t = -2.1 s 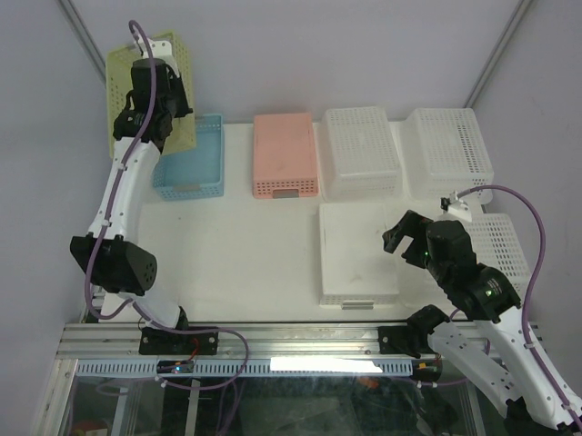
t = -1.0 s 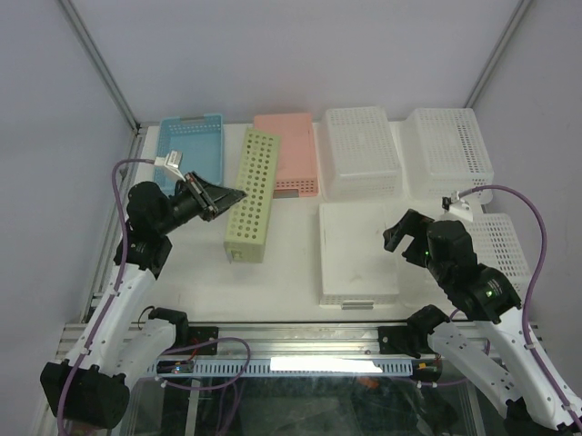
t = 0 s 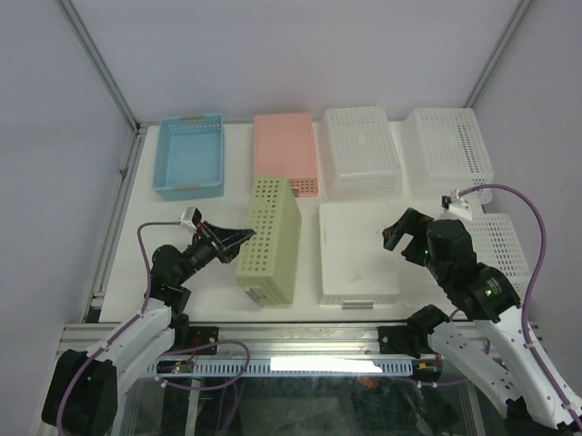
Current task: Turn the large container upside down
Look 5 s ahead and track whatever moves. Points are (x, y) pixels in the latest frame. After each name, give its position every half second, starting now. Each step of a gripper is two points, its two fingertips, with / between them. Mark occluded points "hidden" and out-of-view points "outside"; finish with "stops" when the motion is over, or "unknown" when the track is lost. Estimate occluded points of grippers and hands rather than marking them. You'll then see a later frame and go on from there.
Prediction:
green perforated basket: (270, 241) (271, 240) (283, 237) (265, 242) stops
blue perforated basket: (190, 157) (190, 157) (190, 157) (190, 157) (190, 157) (190, 157) (201, 147) (198, 144) (206, 147) (199, 163) (187, 169)
robot's left gripper: (253, 230)/(253, 230) (251, 235)/(248, 230) (246, 251)/(250, 234) (214, 230)/(234, 209) (200, 167)/(232, 160) (216, 161)/(225, 160) (214, 136)/(215, 136) (190, 132)/(190, 131) (188, 140)/(188, 139) (179, 158)/(175, 154) (169, 177)/(164, 154)

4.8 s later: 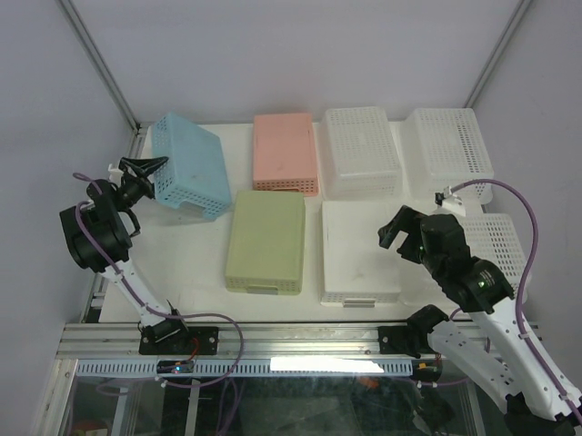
blue perforated basket: (191, 167) (182, 172) (176, 171) (172, 172) (167, 174) (153, 192) (144, 206) (144, 206) (144, 206) (145, 205) (160, 200)
robot's left gripper: (178, 176)/(166, 158) (154, 187)/(160, 163) (144, 180)/(160, 157) (137, 182)/(155, 159) (137, 178)/(152, 154) (111, 183)/(130, 157) (212, 167)/(243, 159) (131, 190)/(157, 170) (102, 213)/(124, 189) (136, 200)/(161, 181) (167, 186)/(193, 173)
robot's right gripper: (381, 230)/(412, 242) (380, 230)/(411, 242) (379, 228)/(410, 239) (379, 228)/(410, 239) (380, 228)/(411, 239) (379, 228)/(410, 239) (376, 218)/(409, 227) (383, 215)/(416, 225) (381, 219)/(414, 228) (376, 218)/(408, 227) (382, 222)/(413, 232)

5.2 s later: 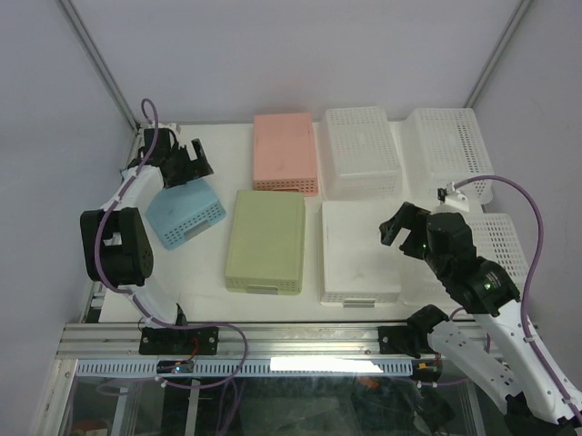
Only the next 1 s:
robot's left gripper: (186, 181)/(212, 172) (185, 163)/(214, 154) (197, 155)/(226, 153)
robot's right gripper: (382, 225)/(414, 235) (386, 225)/(419, 235) (399, 200)/(432, 211)

